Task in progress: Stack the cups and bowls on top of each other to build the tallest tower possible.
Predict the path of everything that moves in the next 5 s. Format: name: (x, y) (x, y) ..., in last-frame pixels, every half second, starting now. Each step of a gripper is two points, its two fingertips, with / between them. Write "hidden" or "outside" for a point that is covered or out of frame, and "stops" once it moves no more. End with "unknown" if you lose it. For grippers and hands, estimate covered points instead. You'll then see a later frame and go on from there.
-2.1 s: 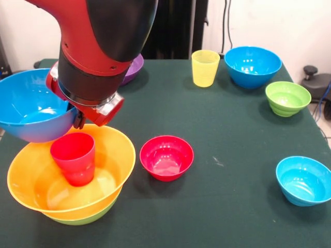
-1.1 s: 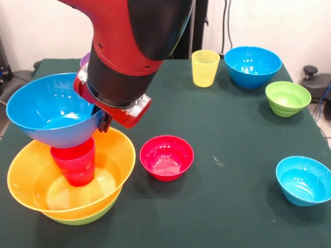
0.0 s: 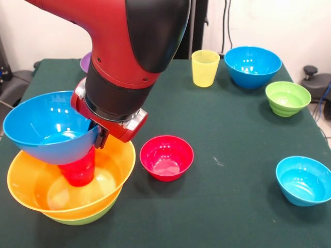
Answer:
large blue bowl: (52, 127) (54, 129) (54, 127) (53, 124) (53, 119) (54, 113) (56, 111) (56, 111) (54, 113) (61, 106) (63, 108)
gripper: (96, 144)/(96, 144) (97, 147)/(97, 147) (97, 145)/(97, 145) (96, 143)/(96, 143) (94, 139)/(94, 139) (91, 136)/(91, 136) (92, 134)/(92, 134) (93, 134)/(93, 134) (93, 135)/(93, 135) (100, 128)/(100, 128) (107, 126)/(107, 126)

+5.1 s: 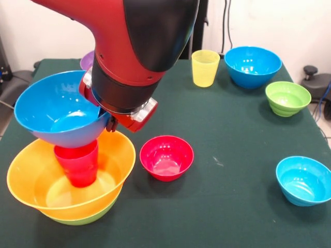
large blue bowl: (63, 109) (61, 120) (61, 119) (61, 118) (61, 118) (63, 117) (64, 116) (67, 117) (59, 113) (56, 116) (52, 115)
red plastic cup: (78, 159) (78, 159) (78, 160) (78, 160) (78, 160) (78, 160) (78, 160) (78, 160) (73, 160) stops
gripper: (108, 128)/(108, 128) (104, 139)/(104, 139) (100, 141)/(100, 141) (100, 141)/(100, 141) (101, 142)/(98, 139) (109, 147)/(90, 134) (108, 149)/(89, 135) (107, 147)/(88, 133) (96, 142)/(96, 142) (96, 143)/(96, 143) (92, 144)/(92, 144)

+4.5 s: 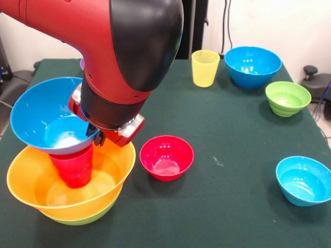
large blue bowl: (56, 116) (52, 115) (48, 115) (45, 115) (44, 115) (45, 115) (44, 117) (43, 117) (44, 117) (59, 118) (59, 118)
gripper: (96, 143)/(96, 143) (92, 144)/(92, 144) (87, 144)/(87, 144) (84, 143)/(84, 143) (84, 143)/(84, 143) (84, 143)/(84, 143) (84, 143)/(84, 143) (84, 144)/(84, 144) (84, 144)/(84, 144) (93, 150)/(74, 136) (93, 150)/(73, 135)

